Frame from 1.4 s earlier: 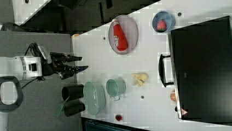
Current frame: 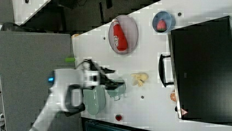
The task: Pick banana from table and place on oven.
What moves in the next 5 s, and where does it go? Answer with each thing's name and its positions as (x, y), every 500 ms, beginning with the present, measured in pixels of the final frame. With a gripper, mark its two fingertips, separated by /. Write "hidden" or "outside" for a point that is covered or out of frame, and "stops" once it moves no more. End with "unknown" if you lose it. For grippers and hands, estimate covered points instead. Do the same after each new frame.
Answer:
peeled toy banana: (140, 79) (140, 79) (138, 77) (136, 76) (126, 75) (126, 75) (149, 77) (172, 79) (193, 77) (203, 72) (203, 71)
black robot gripper: (115, 71)/(124, 83) (127, 75)/(136, 86) (129, 75)/(137, 83) (130, 75)/(136, 79) (122, 75)/(127, 78) (122, 75)/(128, 79) (144, 76)/(151, 81) (166, 78)/(173, 84) (183, 76)/(190, 85) (179, 68)/(187, 82) (141, 67)/(149, 82)

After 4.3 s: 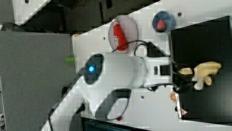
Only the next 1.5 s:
black robot gripper: (186, 69)/(194, 84) (165, 66)/(174, 80) (100, 70)/(106, 86) (63, 71)/(68, 90)

